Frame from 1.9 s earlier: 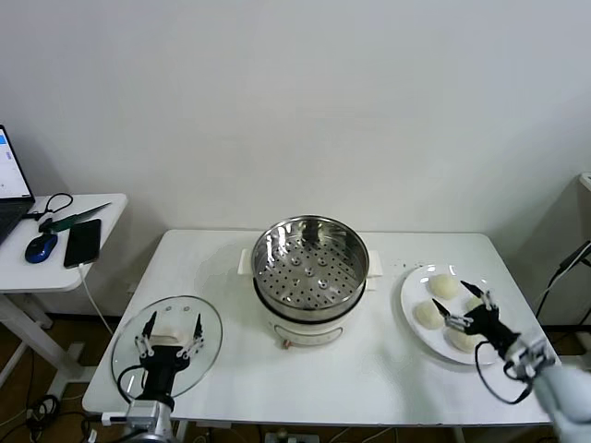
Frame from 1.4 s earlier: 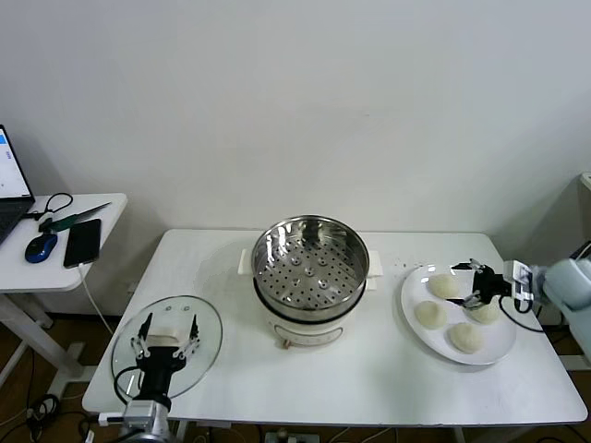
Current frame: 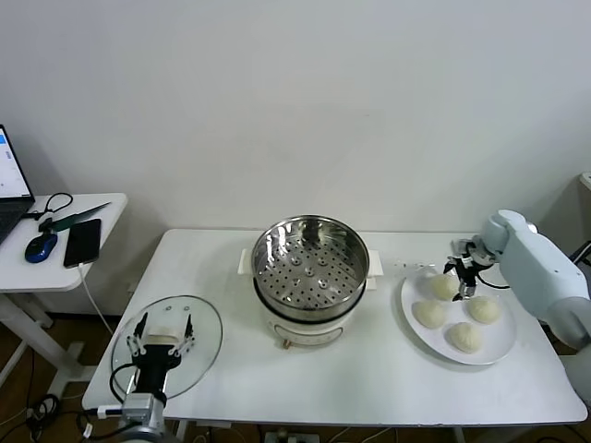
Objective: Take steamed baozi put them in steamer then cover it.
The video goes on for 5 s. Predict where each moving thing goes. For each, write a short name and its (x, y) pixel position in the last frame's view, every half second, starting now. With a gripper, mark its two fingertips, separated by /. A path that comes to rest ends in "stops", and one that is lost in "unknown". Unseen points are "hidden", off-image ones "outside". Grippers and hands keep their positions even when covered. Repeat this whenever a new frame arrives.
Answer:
white baozi: (444, 286) (439, 272) (434, 258) (419, 244) (370, 229) (331, 228) (318, 241) (315, 243) (312, 246) stops
robot's left gripper: (147, 314)/(189, 315) (147, 317)/(189, 318) (145, 318)/(187, 320) (146, 319)/(189, 321) (144, 321)/(186, 322) (140, 321)/(183, 321) (138, 324)/(181, 324) (140, 327)/(182, 327) (141, 326)/(183, 326) (142, 322)/(185, 322) (138, 326)/(182, 326)
robot's right gripper: (446, 275)/(453, 303) (445, 277)/(452, 301) (443, 266)/(451, 289) (409, 218)/(423, 240) (345, 202)/(369, 218) (312, 226)/(339, 230) (300, 243)/(327, 245) (297, 242)/(329, 244) (319, 220)/(352, 230) (403, 233)/(425, 262) (438, 285)/(450, 317)

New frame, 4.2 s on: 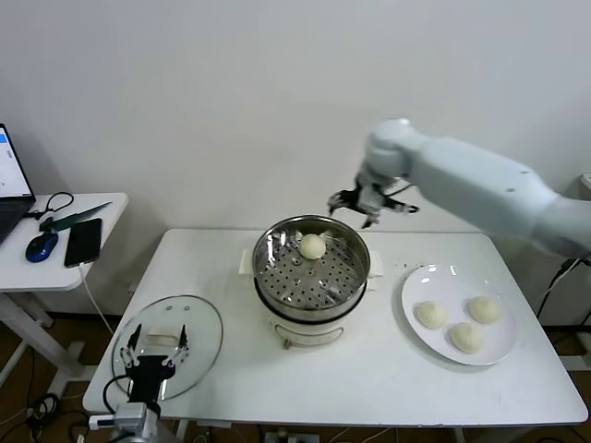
white baozi: (429, 314) (429, 314) (429, 314) (429, 310) (428, 304) (428, 299) (404, 249) (353, 234) (292, 249) (284, 265) (285, 269)
robot's left gripper: (141, 325)/(183, 325) (140, 324)/(183, 324) (136, 328)/(179, 328) (136, 332)/(179, 332) (136, 334)/(180, 334) (136, 335)/(179, 335) (144, 331)/(187, 332) (150, 328)/(193, 330) (148, 328)/(192, 330) stops
robot's right gripper: (349, 214)/(379, 232) (426, 255)/(443, 287) (439, 296)/(450, 328) (432, 299)/(440, 330) (430, 302)/(437, 330) (429, 291)/(434, 315) (405, 227)/(409, 251) (337, 213)/(341, 238) (293, 243)/(297, 268) (288, 255)/(292, 282) (298, 246)/(303, 276)

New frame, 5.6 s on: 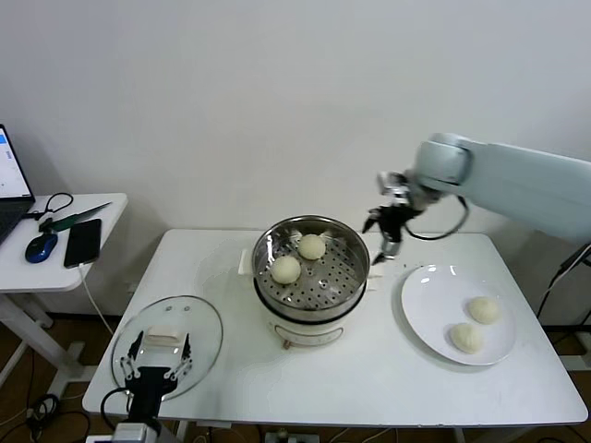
white baozi: (465, 337) (465, 337) (465, 337) (465, 337) (462, 334) (451, 294) (404, 261) (338, 247) (311, 287) (311, 289) (310, 292)
robot's left gripper: (142, 332)/(187, 334) (138, 336)/(182, 337) (133, 343)/(178, 344) (133, 344)/(178, 345) (133, 346)/(177, 346) (135, 346)/(179, 347) (141, 344)/(185, 346) stops
robot's right gripper: (379, 239)/(387, 272) (448, 288)/(459, 322) (469, 316)/(482, 350) (464, 320)/(477, 353) (461, 326)/(473, 352) (446, 283)/(464, 306) (389, 228)/(416, 242) (318, 250)/(348, 254) (297, 287)/(327, 287) (293, 294)/(329, 294) (307, 262)/(343, 267)

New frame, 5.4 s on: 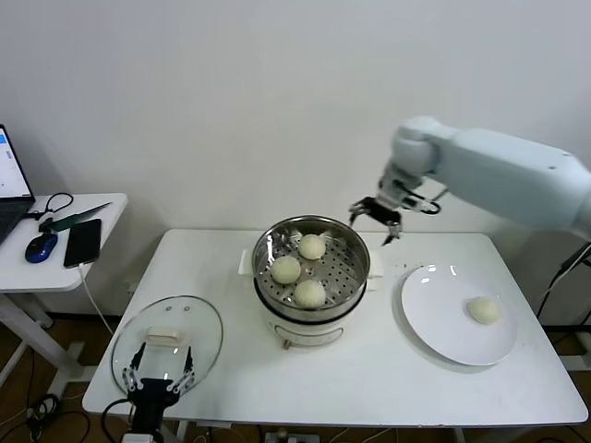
white baozi: (483, 309) (483, 309) (483, 309) (483, 309) (481, 309) (480, 305) (455, 263) (393, 238) (351, 234) (337, 261) (339, 267)
robot's left gripper: (145, 343)/(189, 347) (143, 345)/(187, 347) (144, 350)/(188, 352) (145, 354)/(188, 356) (145, 355)/(188, 357) (146, 356)/(189, 358) (152, 352)/(195, 355) (165, 345)/(208, 349) stops
robot's right gripper: (363, 224)/(392, 246) (447, 244)/(463, 275) (482, 280)/(494, 311) (484, 291)/(493, 322) (483, 298)/(492, 328) (482, 295)/(488, 321) (452, 251)/(455, 276) (385, 206)/(386, 231) (344, 228)/(347, 253) (340, 253)/(344, 278) (338, 252)/(343, 281)

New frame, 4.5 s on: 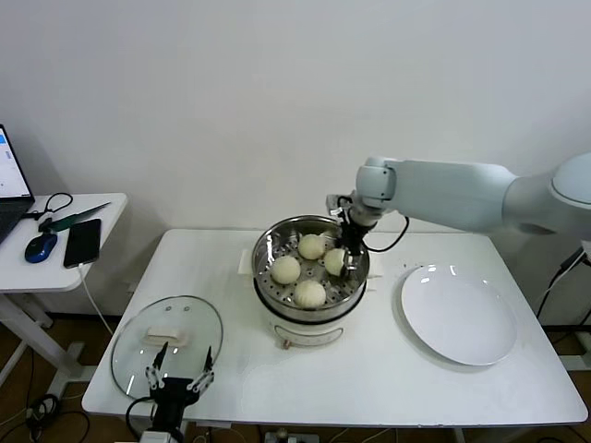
robot's left gripper: (168, 343)/(209, 346) (168, 342)/(210, 345) (168, 340)/(209, 343) (165, 332)/(207, 335) (159, 324)/(202, 330) (149, 312)/(187, 329) (162, 315)/(172, 339) (162, 316)/(164, 339) (164, 309)/(166, 330) (167, 304)/(169, 322) (171, 312)/(172, 317)
robot's right gripper: (340, 253)/(344, 278) (338, 252)/(343, 281) (337, 238)/(341, 268) (341, 205)/(335, 236) (363, 190)/(342, 215) (407, 211)/(379, 228) (447, 243)/(416, 255) (457, 259)/(425, 270) (458, 267)/(426, 278) (453, 272)/(422, 284) (448, 275)/(418, 287)

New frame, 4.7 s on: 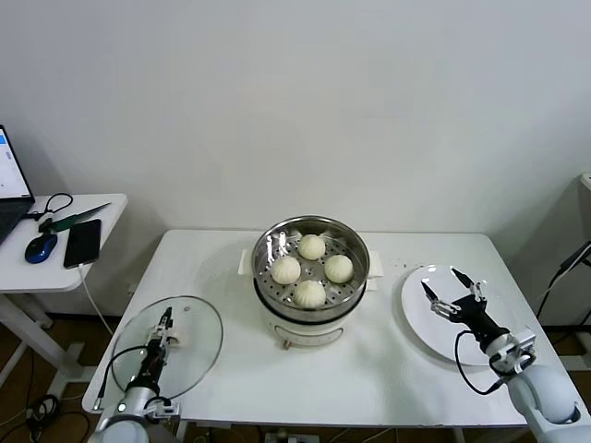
glass lid with white handle: (167, 348) (162, 346) (155, 337) (151, 311) (195, 280) (254, 265) (303, 254) (312, 260) stops
robot's left gripper: (170, 308)/(172, 321) (171, 313)/(172, 315) (161, 302)/(162, 304) (153, 273)/(154, 275) (196, 240)/(197, 242) (257, 220)/(258, 222) (306, 217)/(307, 220) (316, 224)/(316, 227) stops
robot's right gripper: (452, 273)/(421, 285) (447, 275)/(417, 288) (450, 272)/(420, 285) (453, 268)/(422, 281) (458, 267)/(427, 281) (465, 271)/(434, 284) (470, 274)/(439, 287) (469, 276)/(438, 288) stops

